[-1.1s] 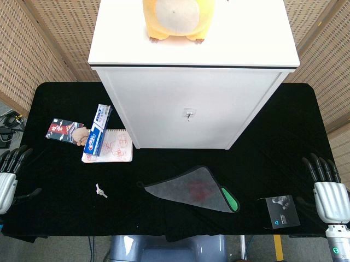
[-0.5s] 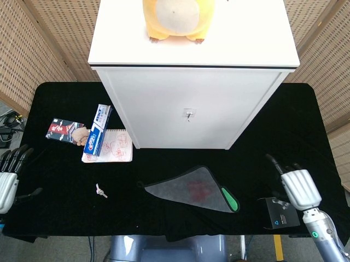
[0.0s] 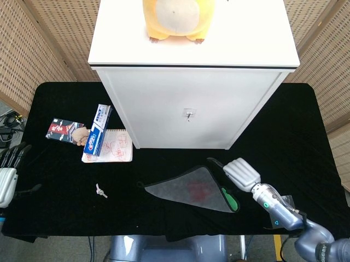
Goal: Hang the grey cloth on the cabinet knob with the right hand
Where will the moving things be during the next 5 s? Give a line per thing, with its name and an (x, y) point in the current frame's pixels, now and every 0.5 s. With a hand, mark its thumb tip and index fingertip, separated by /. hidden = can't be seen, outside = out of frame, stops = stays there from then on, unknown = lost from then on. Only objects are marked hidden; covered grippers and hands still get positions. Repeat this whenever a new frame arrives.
grey cloth: (194, 190) (194, 190) (194, 190) (194, 190) (194, 190) (194, 190) (195, 190) (195, 189) (191, 181) (195, 163) (208, 148)
right robot hand: (227, 192)/(207, 159) (199, 196)/(179, 166) (185, 200)/(165, 173) (180, 202)/(162, 175) (177, 205)/(160, 179) (177, 203)/(162, 181) (175, 200)/(166, 186) (174, 195)/(167, 185) (176, 187)/(170, 174) (191, 167)/(185, 153) (209, 156)/(205, 144)

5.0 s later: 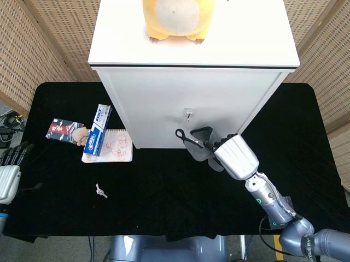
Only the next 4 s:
grey cloth: (208, 148) (216, 143) (219, 142) (217, 142) (211, 143) (210, 144) (213, 144) (209, 149) (192, 160)
right robot hand: (209, 156)/(205, 144) (220, 149)/(215, 137) (223, 148)/(219, 135) (221, 148)/(218, 135) (215, 149)/(212, 136) (213, 149)/(210, 136) (216, 149)/(213, 136) (216, 151)/(211, 134) (220, 154)/(206, 127)

